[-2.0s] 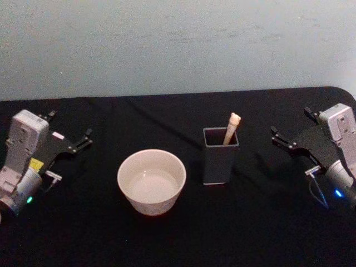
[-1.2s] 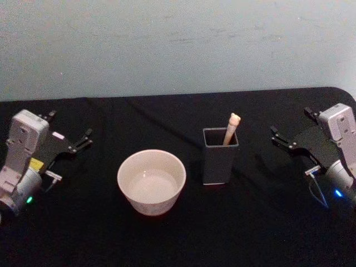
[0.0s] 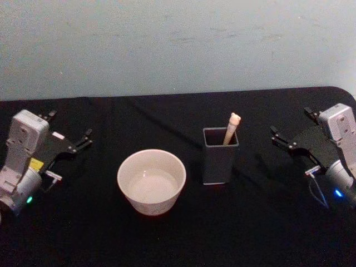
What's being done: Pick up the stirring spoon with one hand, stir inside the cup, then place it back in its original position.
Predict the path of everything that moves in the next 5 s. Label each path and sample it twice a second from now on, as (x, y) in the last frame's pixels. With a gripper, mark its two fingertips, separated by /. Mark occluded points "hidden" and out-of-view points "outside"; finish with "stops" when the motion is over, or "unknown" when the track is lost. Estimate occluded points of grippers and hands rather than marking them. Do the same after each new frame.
metal spoon with beige handle: (225, 145) (225, 145) (225, 145) (225, 145) (225, 145) (225, 145) (225, 145) (225, 140) (225, 133) (225, 125) (223, 95)
robot's right gripper: (275, 129)/(307, 111) (275, 129)/(307, 111) (268, 126)/(299, 110) (240, 138)/(266, 122) (220, 129)/(245, 114) (216, 127)/(241, 111) (218, 125)/(239, 112) (226, 121)/(233, 116) (227, 120)/(233, 116) (228, 97)/(234, 93) (235, 61)/(241, 56)

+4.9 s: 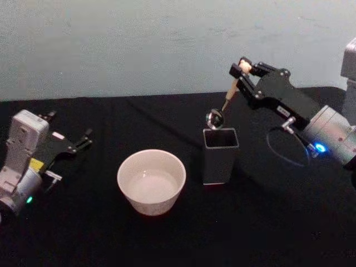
metal spoon with beige handle: (229, 95) (198, 94) (170, 122) (159, 147) (155, 157) (156, 159) (169, 160) (156, 176) (145, 164) (155, 154) (166, 165)
robot's right gripper: (236, 67)/(242, 62) (208, 61)/(214, 56) (168, 99)/(173, 93) (157, 130)/(161, 123) (152, 139)/(156, 132) (152, 144)/(156, 136) (165, 145)/(169, 137) (158, 163)/(162, 154) (142, 147)/(147, 139) (151, 136)/(156, 129) (163, 149)/(168, 141)

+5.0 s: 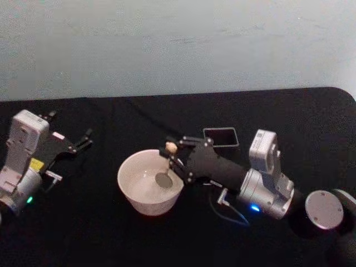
metal spoon with beige handle: (166, 165) (150, 179) (149, 158) (155, 154) (152, 160) (148, 165) (147, 167) (155, 156) (167, 159) (157, 173) (148, 160)
robot's right gripper: (163, 149)/(168, 141) (146, 163)/(151, 155) (145, 141)/(150, 134) (152, 136)/(157, 129) (163, 140)/(168, 133) (153, 164)/(158, 156) (144, 146)/(149, 139) (152, 136)/(157, 129) (165, 138)/(170, 131) (156, 159)/(161, 151) (140, 143)/(145, 136)

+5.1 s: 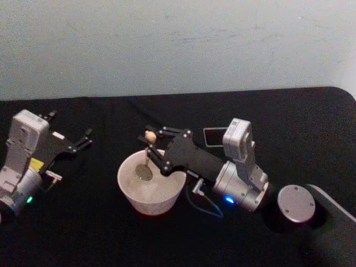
metal spoon with beige handle: (146, 156) (157, 153) (160, 141) (187, 102) (206, 104) (225, 106) (226, 121) (224, 134) (224, 139) (223, 145) (224, 146)
robot's right gripper: (142, 138)/(148, 131) (153, 133)/(159, 126) (158, 122)/(163, 114) (187, 81)/(193, 74) (223, 71)/(230, 64) (227, 81)/(233, 75) (227, 95)/(233, 89) (224, 107)/(230, 103) (223, 115)/(229, 111) (223, 120)/(229, 116) (223, 121)/(229, 117)

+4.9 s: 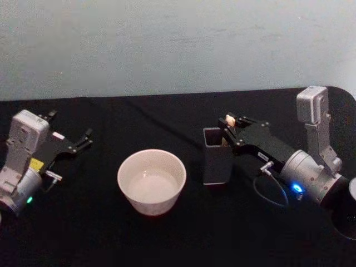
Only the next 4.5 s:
robot's right gripper: (223, 121)/(229, 118) (218, 123)/(232, 114) (212, 127)/(238, 111) (228, 90)/(258, 74) (253, 107)/(285, 97) (243, 131)/(273, 119) stops

